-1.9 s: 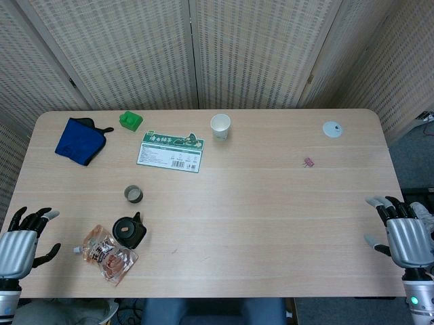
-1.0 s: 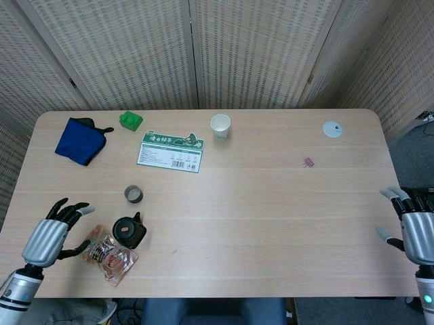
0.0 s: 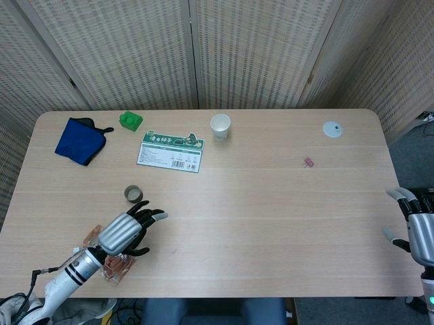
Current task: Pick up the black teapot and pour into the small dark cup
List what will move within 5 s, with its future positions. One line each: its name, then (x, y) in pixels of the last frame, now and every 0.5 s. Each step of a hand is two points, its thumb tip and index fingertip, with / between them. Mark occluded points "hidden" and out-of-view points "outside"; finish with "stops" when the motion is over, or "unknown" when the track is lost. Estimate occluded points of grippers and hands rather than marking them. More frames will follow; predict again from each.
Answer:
black teapot: (130, 231) (130, 230) (126, 227) (119, 219) (116, 213) (115, 211) (115, 211) (115, 211) (114, 211) (114, 214) (113, 217)
left robot hand: (149, 250)/(167, 215) (145, 247)/(164, 214) (135, 244)/(154, 212) (119, 238)/(135, 205) (107, 231)/(122, 199) (104, 232)/(116, 205) (107, 236)/(115, 218) (105, 237)/(111, 220) (108, 239)/(111, 222) (109, 241)/(111, 225) (107, 243)/(107, 229)

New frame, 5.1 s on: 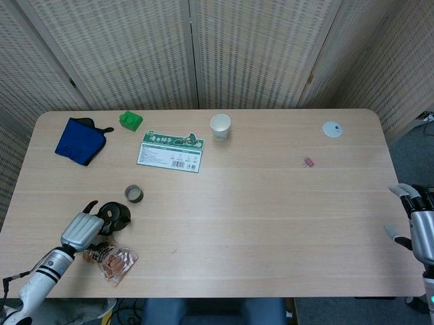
black teapot: (113, 217) (112, 219) (111, 221) (110, 226) (107, 226) (104, 217) (102, 207) (104, 201) (106, 196) (108, 189) (106, 184)
left robot hand: (107, 243)/(106, 230) (104, 248)/(104, 237) (102, 252)/(99, 244) (99, 244)/(97, 237) (97, 233)/(98, 226) (93, 223)/(95, 215) (93, 212)/(95, 204) (96, 203)/(100, 195) (101, 198)/(105, 190) (105, 191)/(112, 183) (106, 188)/(114, 180)
right robot hand: (386, 226)/(389, 187) (385, 227)/(389, 188) (385, 226)/(389, 187) (387, 225)/(392, 185) (390, 224)/(396, 184) (393, 223)/(400, 183) (397, 221)/(405, 180) (400, 221)/(409, 180) (405, 221)/(414, 181) (405, 221)/(414, 181) (408, 223)/(418, 182)

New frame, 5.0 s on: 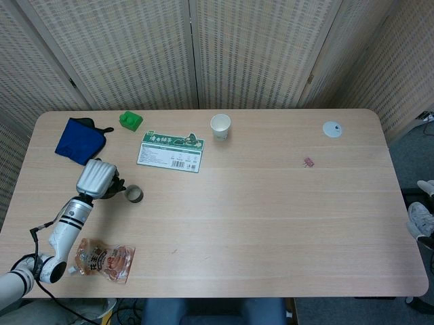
black teapot: (106, 184) (109, 186) (108, 184) (107, 182) (107, 182) (104, 180) (104, 180) (104, 180) (107, 182) (113, 185) (113, 193)
left robot hand: (106, 188)/(114, 180) (110, 190)/(119, 182) (111, 189)/(120, 182) (112, 189)/(120, 183) (112, 190)/(121, 185) (111, 189)/(119, 184) (111, 189)/(119, 184) (111, 189)/(119, 184) (112, 189)/(120, 183) (109, 186)/(116, 178) (97, 194)/(103, 184)

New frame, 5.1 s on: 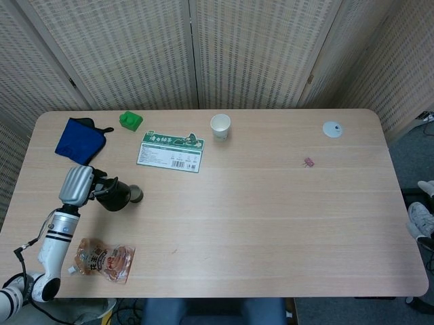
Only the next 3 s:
black teapot: (113, 195) (106, 207) (102, 214) (108, 217) (114, 219) stops
left robot hand: (94, 196)/(100, 186) (92, 208)/(97, 200) (92, 218)/(96, 211) (97, 223)/(101, 216) (104, 224)/(108, 217) (104, 225)/(109, 218) (108, 225)/(117, 207)

